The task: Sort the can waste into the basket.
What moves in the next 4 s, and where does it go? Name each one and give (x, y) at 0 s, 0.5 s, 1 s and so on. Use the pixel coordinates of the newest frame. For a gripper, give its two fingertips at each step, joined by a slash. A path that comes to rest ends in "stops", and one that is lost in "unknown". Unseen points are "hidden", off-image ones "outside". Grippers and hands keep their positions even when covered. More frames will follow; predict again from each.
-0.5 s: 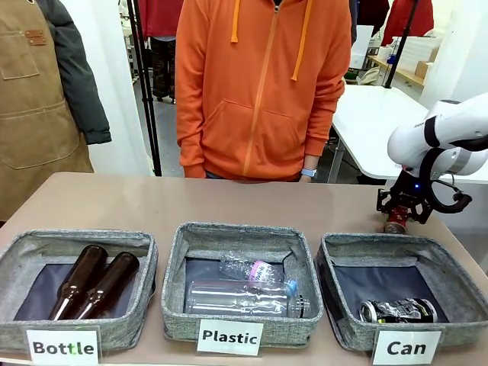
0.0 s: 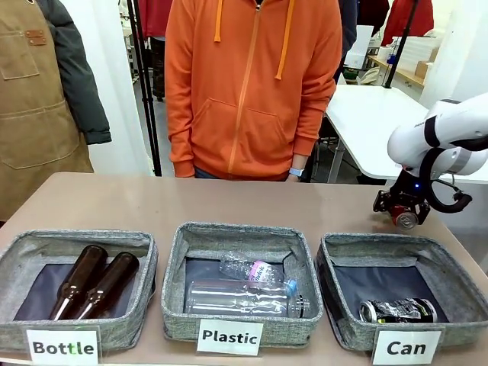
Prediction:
red soda can: (402, 216) (421, 229) (441, 242) (450, 252) (452, 259) (429, 273) (414, 283) stops
black printed can: (398, 313) (398, 313) (398, 313) (398, 313) (398, 313) (388, 313) (383, 315) stops
robot's right gripper: (390, 226)/(390, 226) (397, 204)/(397, 204) (422, 248)/(422, 248) (435, 266)/(452, 282) (435, 260)/(463, 285) (429, 262)/(453, 288) (401, 232)/(407, 229) (393, 187)/(397, 153) (390, 189)/(392, 155)

